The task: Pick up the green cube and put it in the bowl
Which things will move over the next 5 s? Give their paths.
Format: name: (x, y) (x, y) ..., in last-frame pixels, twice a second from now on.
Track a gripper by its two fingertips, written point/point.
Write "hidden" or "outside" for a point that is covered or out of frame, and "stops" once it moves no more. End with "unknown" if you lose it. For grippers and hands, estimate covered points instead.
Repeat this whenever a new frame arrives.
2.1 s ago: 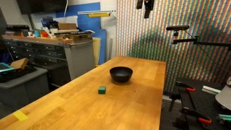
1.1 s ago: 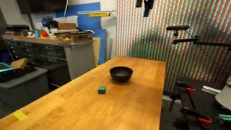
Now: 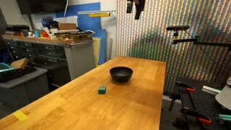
gripper: (137, 19)/(129, 14) (120, 24)/(112, 22) (108, 34)/(100, 35) (102, 45)/(95, 49) (99, 55)/(91, 59) (97, 60)/(88, 64) (97, 62)/(88, 66) (99, 66)/(91, 70) (105, 75)/(98, 80) (107, 79)/(101, 85) (108, 83)/(104, 90)

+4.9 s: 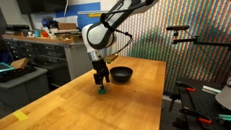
green cube: (102, 90) (102, 90) (102, 90) (99, 89) (96, 84) (98, 73) (104, 65) (111, 62) (115, 64) (117, 67) hidden
gripper: (108, 82)/(103, 89) (108, 87)/(105, 91) (107, 88)/(105, 91) (105, 87)/(103, 90) (102, 83)/(100, 86) (103, 72)/(100, 75) (110, 65)/(107, 66) (117, 63)/(113, 64) (121, 64)/(116, 65) (122, 70)/(118, 70) (124, 70)/(116, 71)

